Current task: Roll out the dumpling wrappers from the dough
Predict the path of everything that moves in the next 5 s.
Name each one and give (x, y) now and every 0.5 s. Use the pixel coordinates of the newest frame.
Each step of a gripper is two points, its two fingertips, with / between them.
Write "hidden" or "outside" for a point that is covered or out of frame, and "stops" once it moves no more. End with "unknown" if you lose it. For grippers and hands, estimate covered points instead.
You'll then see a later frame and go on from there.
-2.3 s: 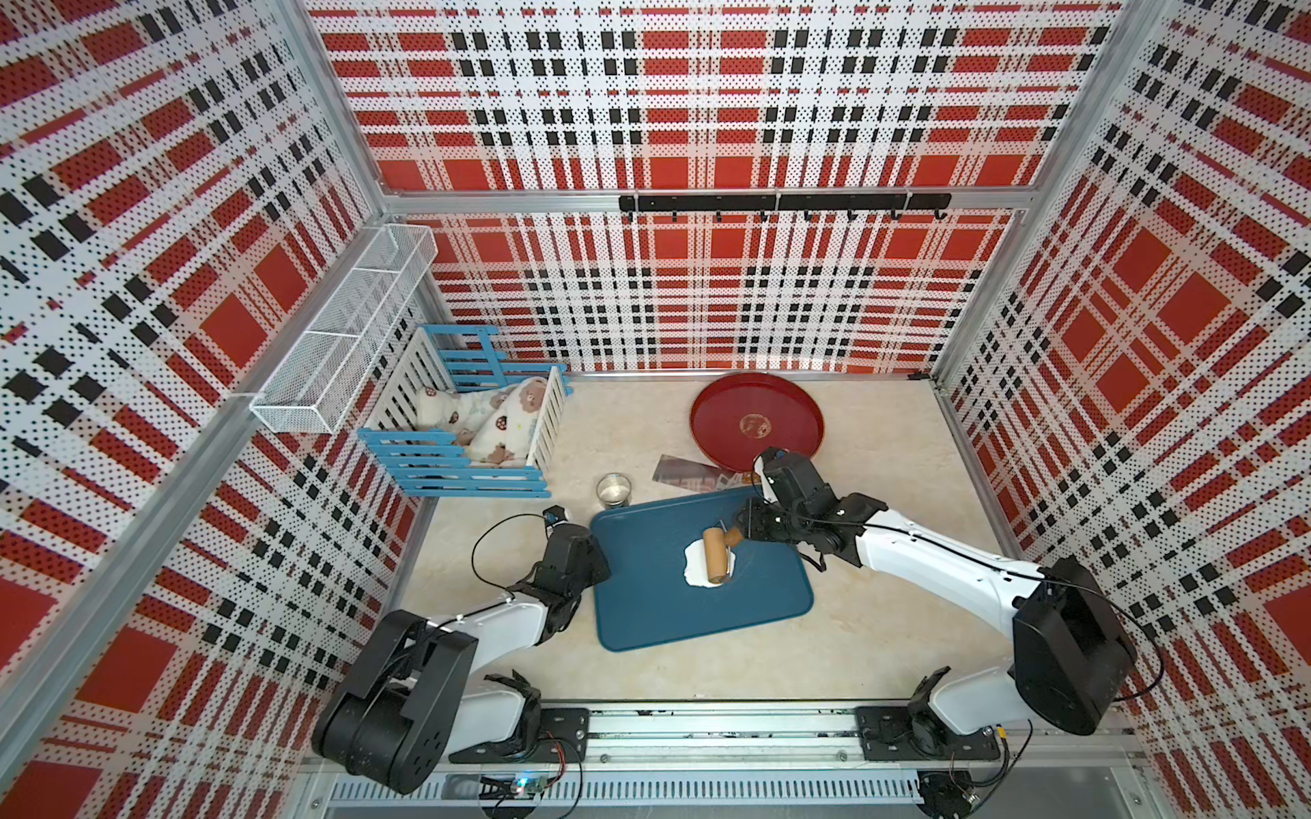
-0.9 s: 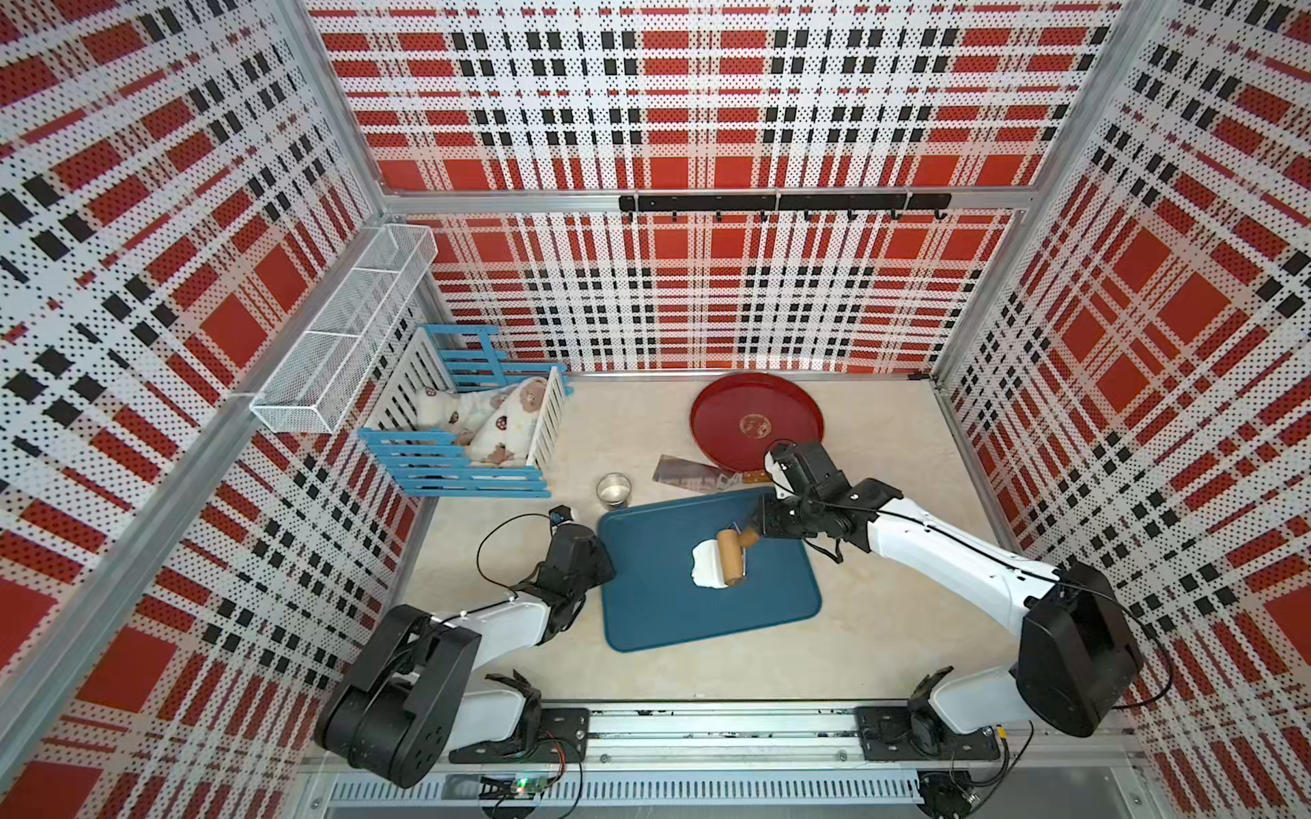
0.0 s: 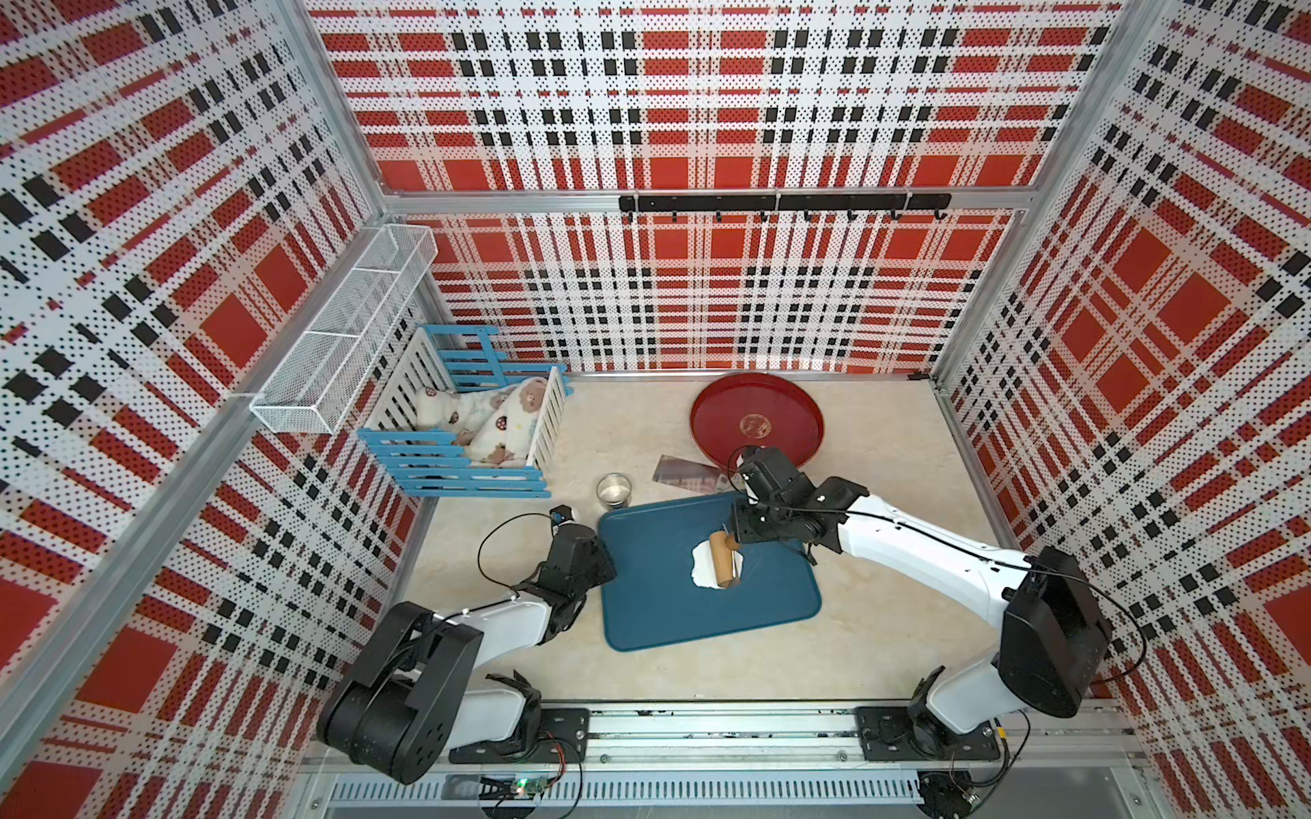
robot's left gripper: (599, 553)/(601, 552) (600, 553)/(602, 553) (599, 553)/(601, 552) (599, 553)/(601, 552) (599, 552)/(601, 552) (607, 548)/(608, 547) (611, 543)/(613, 542) (613, 540)/(615, 540) (613, 539)/(615, 539) (617, 538)/(619, 538) (625, 539)/(627, 538)
robot's right gripper: (731, 533)/(745, 531) (714, 538)/(728, 531) (703, 546)/(715, 536) (721, 535)/(735, 529) (739, 536)/(753, 532) (734, 519)/(749, 516) (732, 524)/(746, 520) (722, 531)/(735, 523) (713, 540)/(724, 529) (728, 528)/(741, 521) (742, 524)/(756, 520)

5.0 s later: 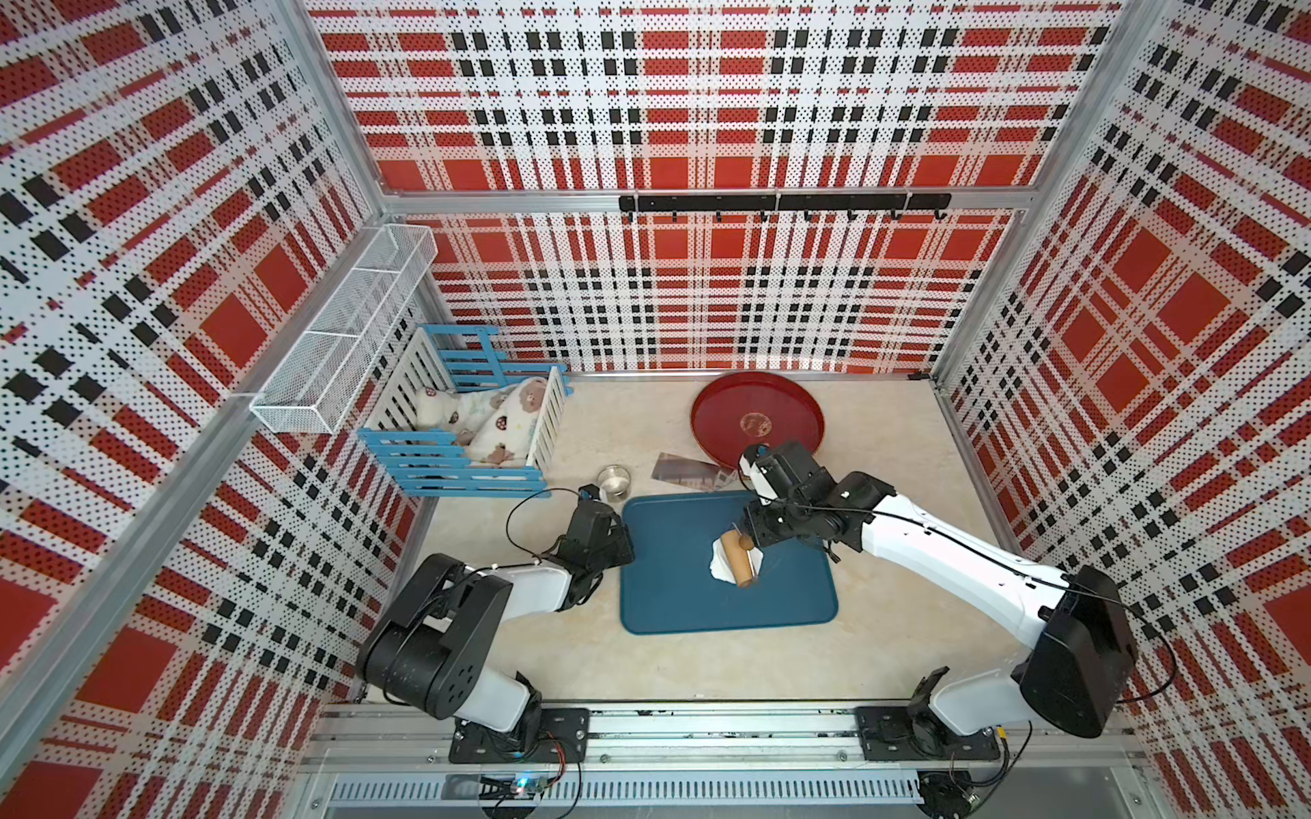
robot's right gripper: (742, 524)/(756, 520) (742, 530)/(756, 526) (727, 537)/(740, 528) (720, 547)/(731, 535) (749, 514)/(763, 510) (757, 524)/(772, 523) (756, 518)/(770, 518) (752, 523)/(766, 523) (743, 525)/(757, 525) (736, 526)/(750, 525) (717, 526)/(731, 525)

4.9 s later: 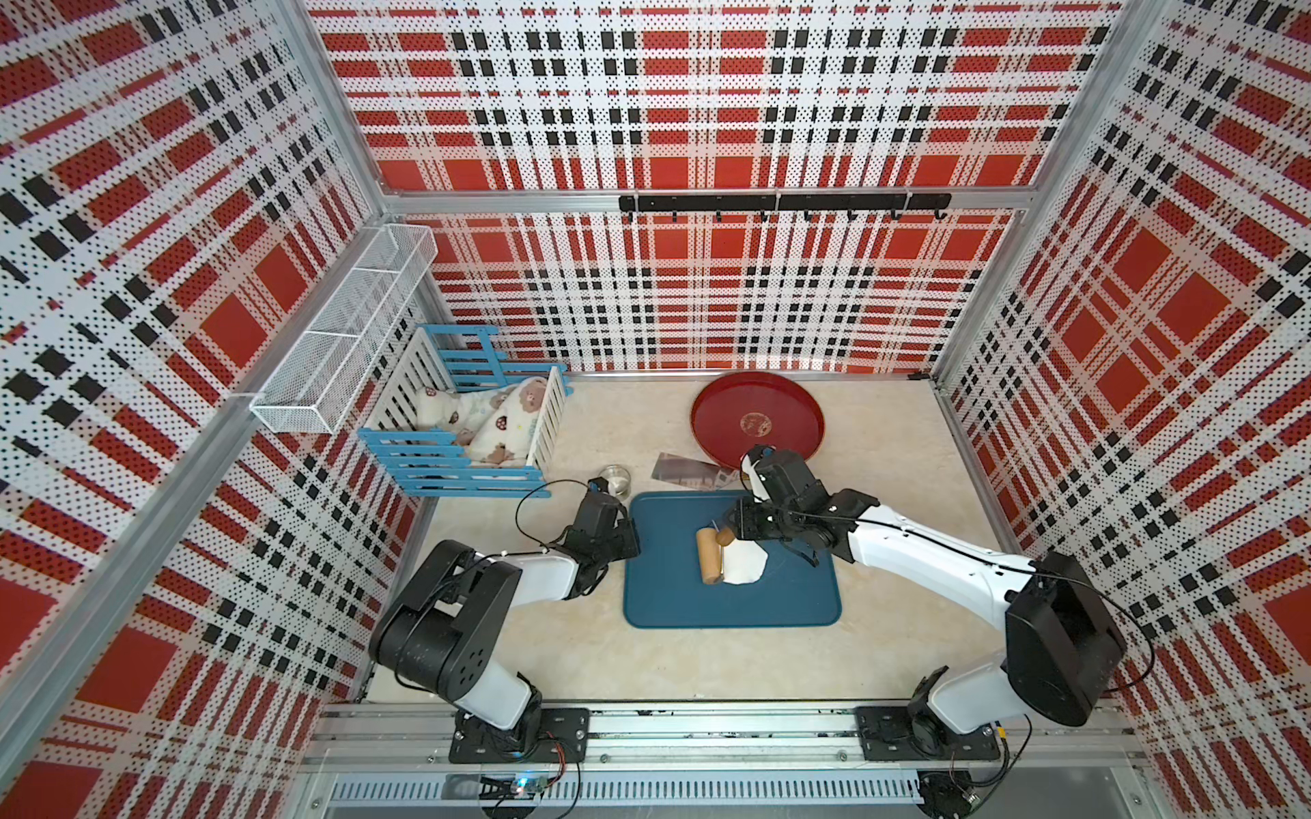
wooden dough roller: (723, 545) (714, 536) (744, 535) (764, 540) (747, 543) (747, 543) (755, 544) (746, 546) (749, 550) (751, 554) (737, 557)
robot's right gripper: (726, 524)/(740, 524) (714, 520)/(727, 520) (746, 491)/(759, 492) (770, 522)/(784, 523) (750, 522)/(762, 524) (746, 521)/(758, 522) (766, 526)/(779, 528) (743, 529)/(756, 530) (757, 529)/(770, 529) (759, 534)/(772, 533) (738, 539)/(751, 537)

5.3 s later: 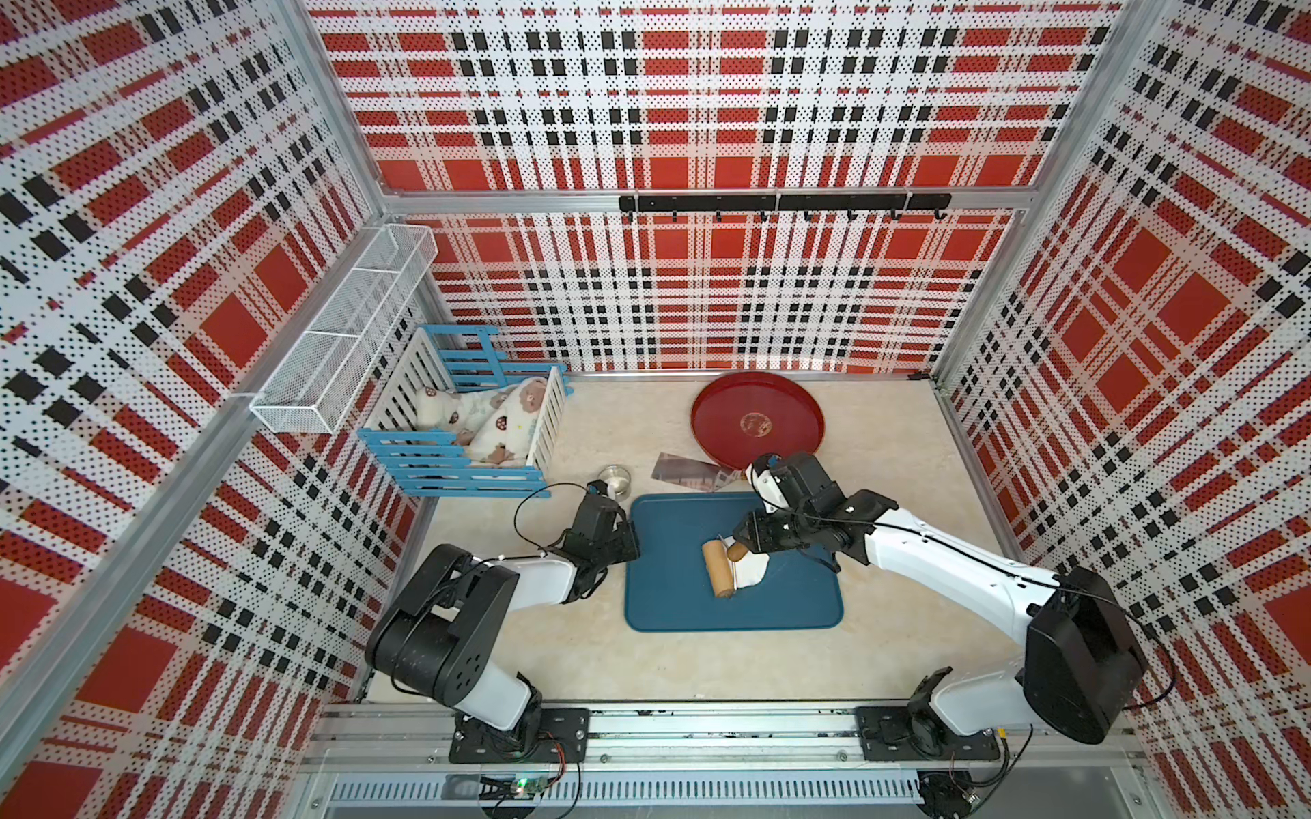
wooden dough roller: (733, 557) (738, 553) (765, 537) (755, 539) (730, 542) (744, 540) (758, 548) (746, 551) (729, 553) (717, 551) (715, 543)
robot's right gripper: (737, 538)/(750, 536) (734, 537)/(748, 535) (770, 512)/(784, 515) (758, 515)/(771, 518) (730, 521)/(742, 522) (746, 507)/(759, 508) (762, 526)/(776, 526) (748, 531)/(762, 531) (733, 531)/(746, 531) (714, 529)/(728, 529) (721, 509)/(735, 509)

